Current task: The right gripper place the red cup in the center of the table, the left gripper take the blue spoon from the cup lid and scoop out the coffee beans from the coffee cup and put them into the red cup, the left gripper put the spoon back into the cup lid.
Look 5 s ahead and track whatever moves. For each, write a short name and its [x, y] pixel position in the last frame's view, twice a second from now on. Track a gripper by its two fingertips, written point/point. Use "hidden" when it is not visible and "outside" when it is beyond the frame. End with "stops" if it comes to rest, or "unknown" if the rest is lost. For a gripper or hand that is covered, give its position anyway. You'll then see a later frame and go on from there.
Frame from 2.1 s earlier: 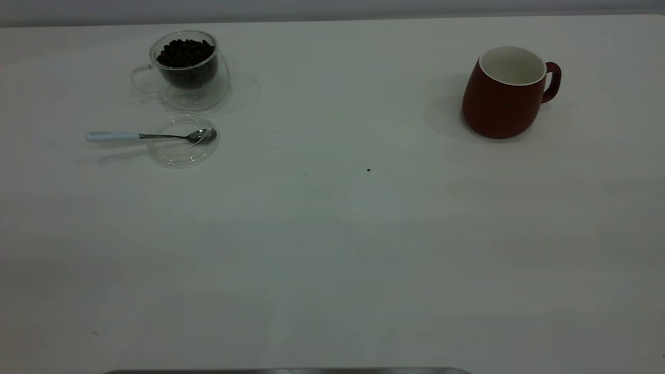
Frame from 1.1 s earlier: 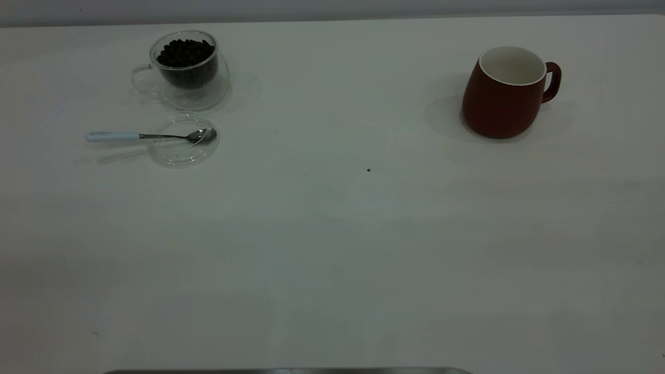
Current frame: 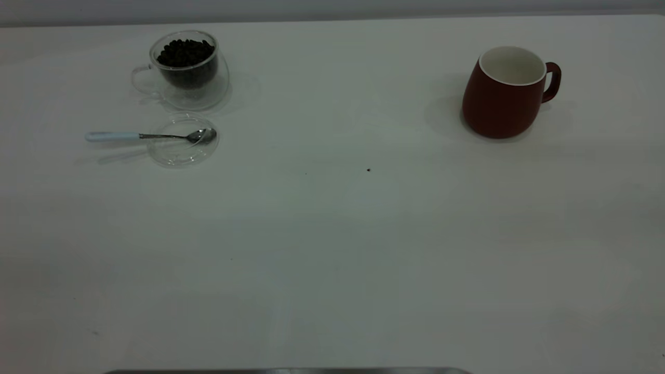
red cup: [508, 91] [508, 91] [508, 91] [508, 91] [508, 91] [508, 91] [495, 94] [466, 98] [429, 107] [399, 113] [391, 115]
robot's right gripper: outside outside outside [637, 122]/[656, 98] [601, 101]/[613, 75] [577, 99]/[583, 71] [550, 90]/[552, 60] [515, 101]/[514, 71] [465, 116]/[462, 86] [438, 130]/[433, 99] [503, 11]/outside

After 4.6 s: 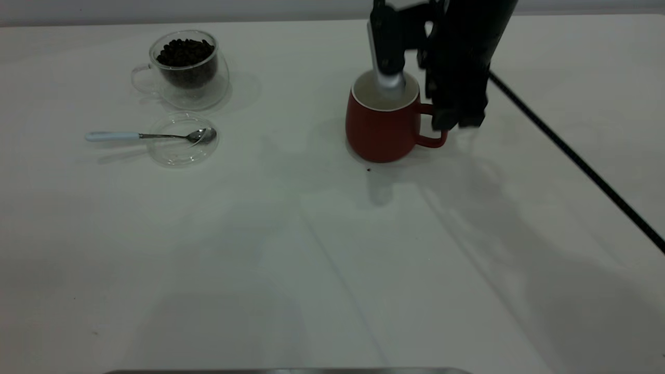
robot's right gripper: [443, 122]/[438, 91] outside outside outside outside outside outside outside outside stops

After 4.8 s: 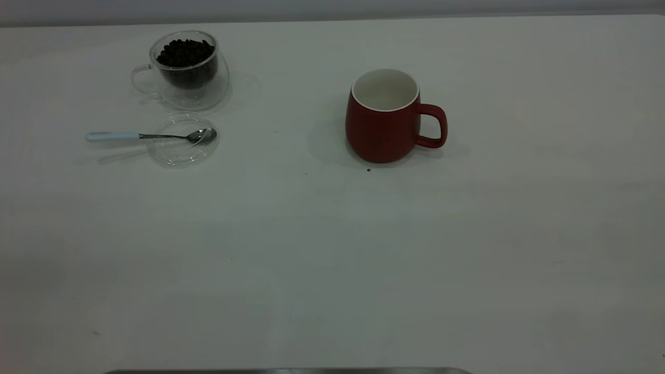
robot's left gripper: outside outside outside outside outside [14, 112]/[35, 79] [59, 137]/[75, 108] [66, 146]/[80, 118] [82, 149]/[93, 121] [85, 139]/[92, 116] [96, 157]/[103, 134]

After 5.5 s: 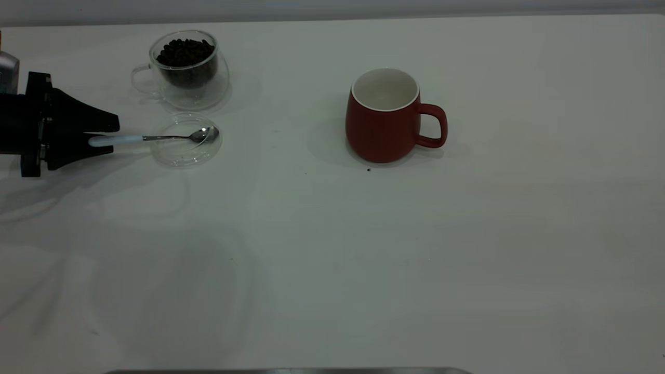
blue-handled spoon: [154, 137] [156, 135] [156, 132] [146, 127] [111, 94] [83, 12] [114, 16] [129, 24] [140, 38] [146, 49] [144, 50]
robot's left gripper: [106, 147]/[112, 126] [111, 137]/[113, 129] [112, 134]/[113, 128] [97, 136]/[97, 129] [61, 115]/[60, 108] outside [87, 2]/outside [87, 14]/[90, 10] [98, 31]/[102, 28] [106, 40]/[109, 35] [104, 43]/[107, 36]

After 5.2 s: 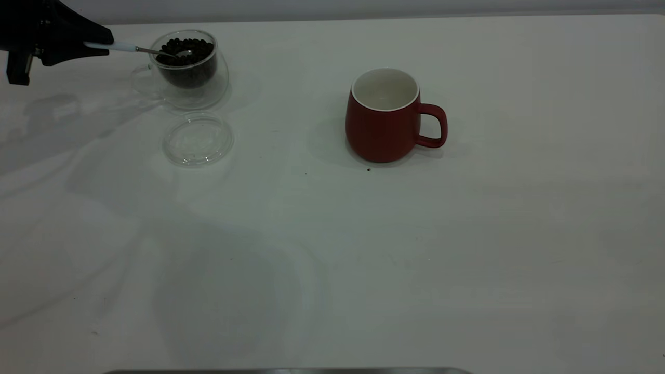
blue-handled spoon: [143, 50] [143, 49] [138, 38] [133, 28] [128, 17] [204, 15] [274, 24] [320, 46] [344, 65] [349, 72] [358, 83]
robot's left gripper: [103, 44]/[106, 36] [104, 44]/[106, 35] [89, 39]/[90, 30] [73, 31]/[74, 22] [81, 19]/[81, 9] [165, 14]/[166, 4] [238, 24]/[239, 14] [281, 39]/[284, 30] [309, 52]/[313, 44] [312, 56]/[316, 50] [328, 65]/[333, 62]

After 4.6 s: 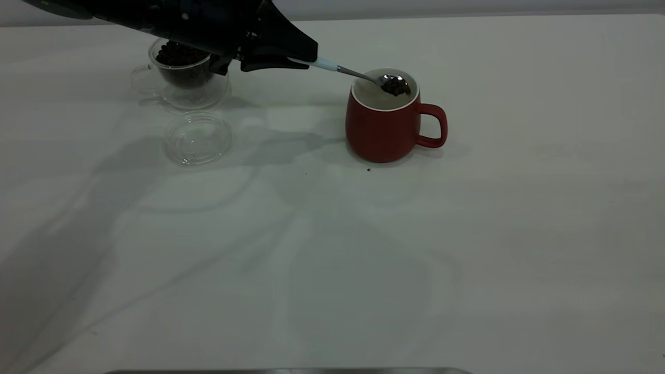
blue-handled spoon: [349, 73] [359, 85] [358, 83] [320, 50] [251, 37] [187, 55] [138, 77] [127, 104] [151, 114] [176, 123] [186, 127]
clear glass cup lid: [197, 139] [197, 139] [197, 139] [197, 139] [197, 139] [197, 139] [197, 139] [198, 139] [202, 139] [208, 138] [215, 135]
robot's left gripper: [315, 57]/[320, 52] [328, 65]/[333, 62] [328, 64]/[333, 62] [285, 29]/[289, 23] [196, 28]/[199, 20] [128, 45]/[130, 37] [83, 73]/[86, 65] [78, 87]/[81, 81] [108, 104]/[111, 97] [136, 118]/[139, 111] [143, 123]/[145, 116]

